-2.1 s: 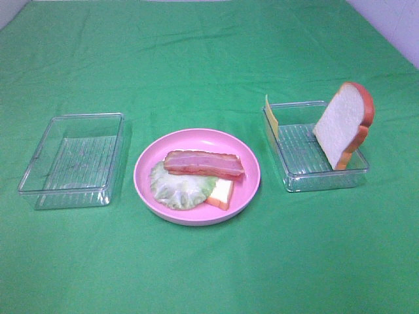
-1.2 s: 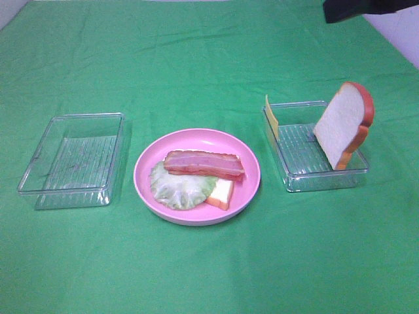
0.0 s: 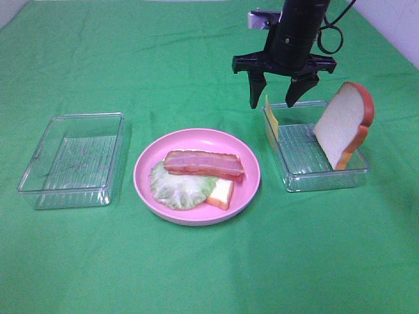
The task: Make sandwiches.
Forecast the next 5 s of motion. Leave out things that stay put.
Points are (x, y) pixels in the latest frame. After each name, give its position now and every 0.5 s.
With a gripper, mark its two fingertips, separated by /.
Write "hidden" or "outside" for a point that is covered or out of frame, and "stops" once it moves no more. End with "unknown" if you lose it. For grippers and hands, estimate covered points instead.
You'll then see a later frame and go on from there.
yellow cheese slice: (272, 119) (272, 119) (273, 120) (275, 101) (215, 100) (183, 139) (178, 155) (189, 164) stops
black gripper: (253, 108)/(289, 107) (254, 120)/(285, 118) (269, 121)/(276, 120) (272, 91)/(279, 89) (219, 90)/(226, 90) (182, 131)/(188, 131) (179, 147)/(194, 146) (195, 150)/(229, 149) (228, 110)/(267, 105) (309, 65)/(355, 62) (352, 78)/(398, 79)

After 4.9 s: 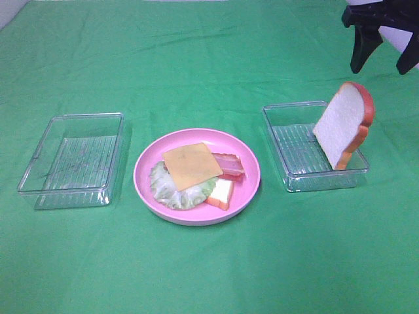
white bread slice: (344, 125) (344, 125) (342, 125) (303, 80) (231, 91) (194, 134) (178, 156) (185, 164) (189, 169) stops
black gripper: (355, 73)/(401, 73) (338, 110)/(377, 111) (350, 111)/(366, 108) (319, 65)/(335, 67) (254, 78)/(268, 87) (212, 121)/(225, 129) (194, 145)/(209, 152) (199, 155)/(223, 165) (235, 149)/(271, 153) (312, 128)/(327, 130) outside

